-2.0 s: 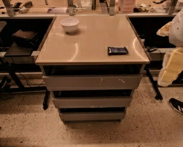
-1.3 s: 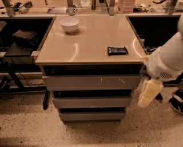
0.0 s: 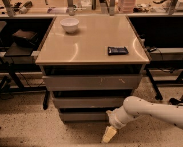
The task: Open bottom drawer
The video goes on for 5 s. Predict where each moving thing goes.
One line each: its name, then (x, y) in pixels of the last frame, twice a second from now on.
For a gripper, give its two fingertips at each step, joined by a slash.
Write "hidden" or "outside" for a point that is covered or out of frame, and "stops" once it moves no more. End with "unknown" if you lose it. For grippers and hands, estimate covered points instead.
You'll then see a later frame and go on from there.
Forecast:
robot gripper with yellow fingers: (104, 142)/(106, 112) (106, 140)/(110, 109) (109, 137)/(113, 106) (111, 134)/(115, 103) (112, 132)/(116, 102) (116, 131)/(123, 103) (118, 131)/(126, 105) (115, 132)/(124, 106) (109, 135)/(118, 111) (105, 138)/(114, 114) (102, 135)/(111, 113)

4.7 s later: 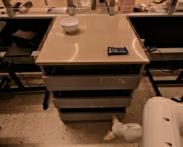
robot gripper with yellow fingers: (104, 139)/(113, 115) (101, 134)/(110, 112) (99, 131)/(109, 110) (99, 130)/(109, 109) (99, 129)/(109, 108) (99, 128)/(108, 108) (100, 127)/(109, 107) (101, 124)/(109, 108) (102, 120)/(109, 108) (100, 121)/(107, 108) (100, 120)/(107, 108)

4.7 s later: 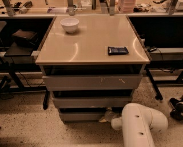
gray drawer: (92, 114) (92, 114) (92, 114) (92, 115) (92, 116) (92, 116) (92, 116) (92, 116) (92, 117) (92, 118) (93, 119)
robot gripper with yellow fingers: (99, 121)/(107, 108) (100, 119)/(106, 108) (100, 119)/(106, 108) (100, 121)/(105, 108) (100, 122)/(105, 108) (100, 122)/(105, 108) (100, 123)/(105, 109) (100, 123)/(105, 110) (100, 124)/(104, 111) (101, 125)/(104, 114) (101, 127)/(105, 117)

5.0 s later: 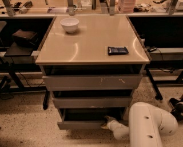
gray drawer: (93, 119) (93, 119) (93, 120) (93, 121) (93, 121) (93, 122) (93, 123) (93, 123) (93, 124) (93, 125) (93, 127)
robot gripper with yellow fingers: (101, 127)/(105, 117) (102, 128)/(106, 119) (103, 130)/(107, 120) (104, 131)/(107, 122) (104, 131)/(108, 122) (104, 133)/(108, 124) (105, 134)/(109, 125) (105, 136)/(109, 126) (106, 138)/(110, 128) (106, 140)/(110, 131) (107, 142)/(111, 133)

